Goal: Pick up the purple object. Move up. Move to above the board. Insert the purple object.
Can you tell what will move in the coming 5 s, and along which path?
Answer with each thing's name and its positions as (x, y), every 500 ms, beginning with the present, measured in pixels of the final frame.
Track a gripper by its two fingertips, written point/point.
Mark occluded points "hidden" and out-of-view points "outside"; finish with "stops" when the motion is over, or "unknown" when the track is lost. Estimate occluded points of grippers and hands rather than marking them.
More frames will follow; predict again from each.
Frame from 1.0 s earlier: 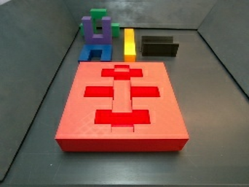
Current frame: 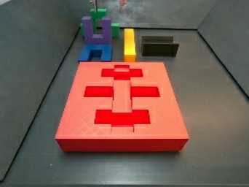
purple U-shaped block: (97, 31) (97, 31) (97, 31) (97, 31) (97, 30) (99, 29) (98, 25) (97, 12) hidden hidden hidden
gripper: (120, 12)/(97, 11) (120, 18)/(97, 17) (119, 23)/(96, 22) (118, 27)/(95, 25) (112, 26)/(102, 25) (113, 24)/(103, 24) (112, 22)/(102, 21) (111, 9)/(100, 9) outside outside outside

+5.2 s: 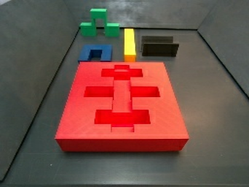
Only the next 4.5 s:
purple U-shaped block: hidden (100, 0) (111, 27) (119, 79) (130, 100) (127, 98) (125, 97) (121, 98) (122, 106) (124, 114)
gripper: outside outside (148, 9)/(122, 8) (155, 70)/(130, 70) (166, 93)/(141, 92) (162, 91)/(138, 90) (159, 90)/(135, 89) (154, 89)/(131, 89) (153, 101)/(131, 101) (154, 110)/(133, 109)

